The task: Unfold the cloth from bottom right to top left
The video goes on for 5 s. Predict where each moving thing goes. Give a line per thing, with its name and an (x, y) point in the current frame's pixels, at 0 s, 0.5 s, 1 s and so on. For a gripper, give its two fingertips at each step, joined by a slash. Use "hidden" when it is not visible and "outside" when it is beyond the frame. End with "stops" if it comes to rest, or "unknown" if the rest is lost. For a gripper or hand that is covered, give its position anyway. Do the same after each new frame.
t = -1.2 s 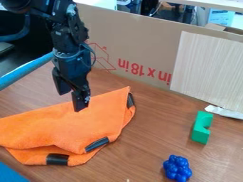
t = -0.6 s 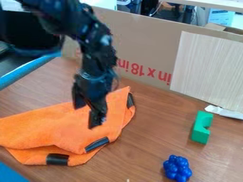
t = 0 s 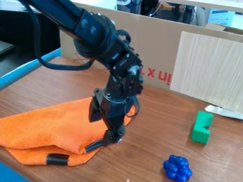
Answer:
orange cloth: (70, 128) (70, 128) (70, 128) (70, 128) (69, 128) (69, 125) (67, 119) (62, 114) (57, 111) (52, 109) (50, 110)
yellow toy banana: hidden hidden hidden (54, 136) (54, 136) (54, 136) (54, 136) (53, 134) (52, 132) (51, 131) (51, 130)
black robot gripper: (93, 121)/(105, 146) (92, 128)/(103, 150) (91, 134)/(99, 148) (90, 141)/(95, 145) (78, 125)/(82, 127) (61, 107)/(65, 109) (50, 91)/(54, 92) (43, 80)/(46, 81) (39, 73)/(43, 74) (37, 68)/(41, 70) (33, 67)/(39, 70)

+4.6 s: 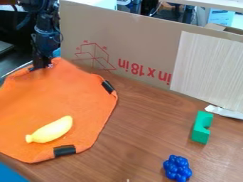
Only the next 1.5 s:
black robot gripper: (36, 68)/(40, 69) (33, 66)/(38, 71) (30, 67)/(38, 77) (18, 53)/(30, 64)

